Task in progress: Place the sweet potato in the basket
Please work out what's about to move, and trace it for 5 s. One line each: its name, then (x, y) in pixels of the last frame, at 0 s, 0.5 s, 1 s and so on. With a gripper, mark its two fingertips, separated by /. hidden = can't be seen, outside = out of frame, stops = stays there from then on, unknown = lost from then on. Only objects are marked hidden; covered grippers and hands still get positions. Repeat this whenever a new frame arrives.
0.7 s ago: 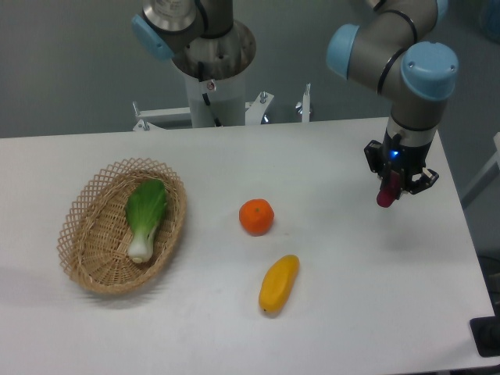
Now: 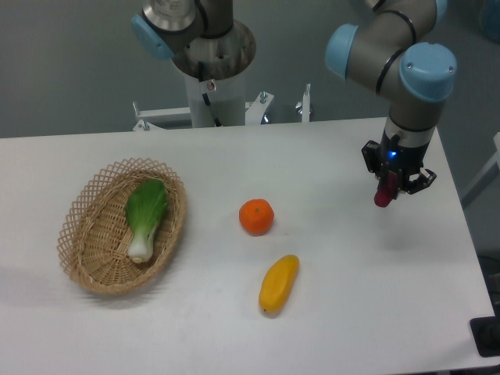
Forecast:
purple sweet potato: (387, 187) (349, 202) (292, 216) (222, 221) (166, 222) (127, 228) (111, 239) (109, 252) stops
gripper: (391, 192)/(389, 191) (362, 202)/(360, 201) (298, 222)/(296, 221) (217, 227)/(216, 226) (164, 230)/(163, 229) (118, 232)/(117, 231) (107, 254)/(99, 242) (112, 261)/(86, 231) (164, 264)/(130, 238) (296, 248)/(255, 229) (354, 231)/(315, 209)

